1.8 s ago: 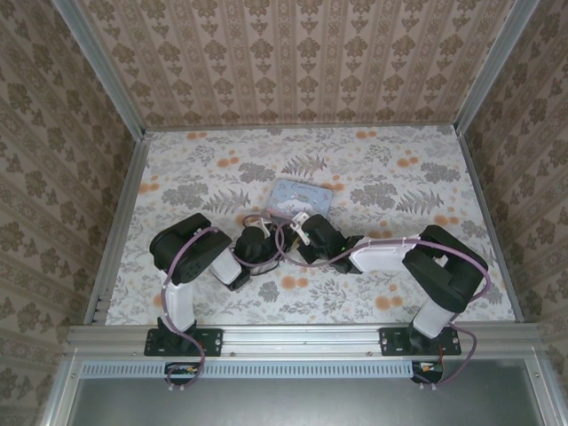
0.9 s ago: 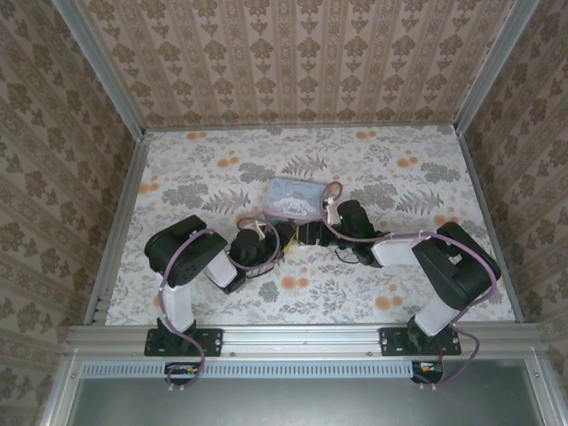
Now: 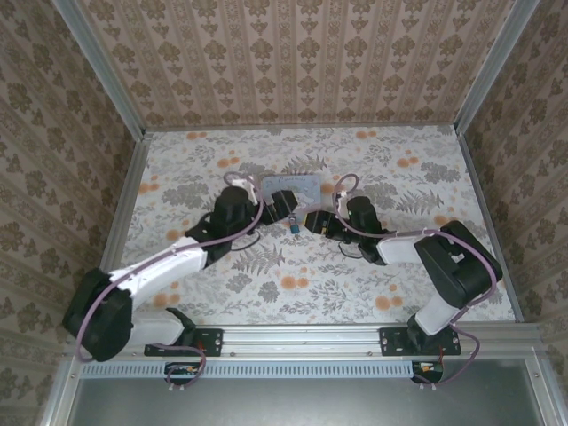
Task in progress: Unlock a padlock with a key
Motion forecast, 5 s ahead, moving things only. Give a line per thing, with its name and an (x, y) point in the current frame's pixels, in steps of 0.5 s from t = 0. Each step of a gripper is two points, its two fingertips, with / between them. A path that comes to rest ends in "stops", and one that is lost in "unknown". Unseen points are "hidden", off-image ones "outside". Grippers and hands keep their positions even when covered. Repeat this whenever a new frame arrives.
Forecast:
light blue cartoon tin box: (292, 198) (292, 198) (292, 198) (292, 198) (292, 198) (293, 199) (297, 202) (301, 202) (304, 202) stops
robot's left gripper: (274, 205)/(295, 194) (230, 189)/(259, 182) (230, 186)/(260, 181) (230, 186)/(259, 181) (232, 184)/(261, 179) (233, 186)/(262, 181) (250, 189)/(281, 191) (259, 195)/(289, 204) (263, 198)/(293, 208) (272, 197)/(301, 207) (276, 196)/(305, 206)
robot's right gripper: (304, 216)/(317, 219) (305, 228)/(316, 229) (298, 227)/(309, 227) (292, 225)/(303, 224) (292, 225)/(300, 224) (295, 226)/(295, 226) (305, 230)/(306, 230) (311, 230)/(312, 230) (314, 225)/(314, 226) (323, 216)/(324, 216) (326, 210)/(326, 210)

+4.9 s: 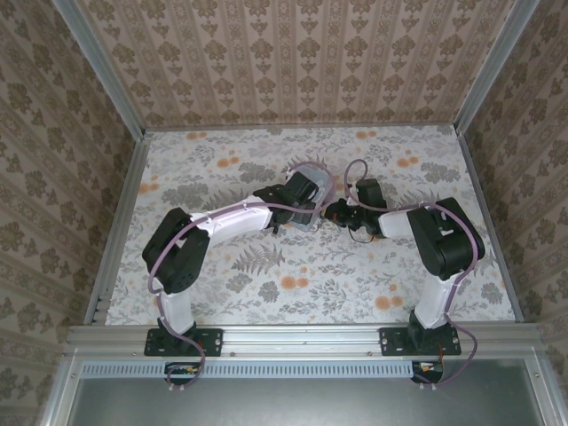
small teal padlock with key: hidden hidden (337, 207) (324, 238) (296, 274) (298, 269) stops
robot's left gripper: (276, 196)/(305, 206) (279, 196)/(307, 205) (279, 196)/(308, 205) (274, 200)/(304, 210) (252, 183)/(285, 187) (221, 206)/(254, 204) (196, 204)/(229, 199) (156, 201)/(190, 193) (160, 208)/(191, 203) (167, 203)/(198, 200) (167, 202)/(198, 199)
robot's right gripper: (325, 211)/(326, 211) (327, 201)/(328, 201) (334, 205)/(335, 205) (324, 235)/(325, 236) (295, 274)/(296, 274) (298, 260)/(309, 261) (343, 214)/(368, 220) (404, 188)/(436, 199) (396, 193)/(427, 198) (384, 192)/(415, 193) (385, 192)/(416, 193)

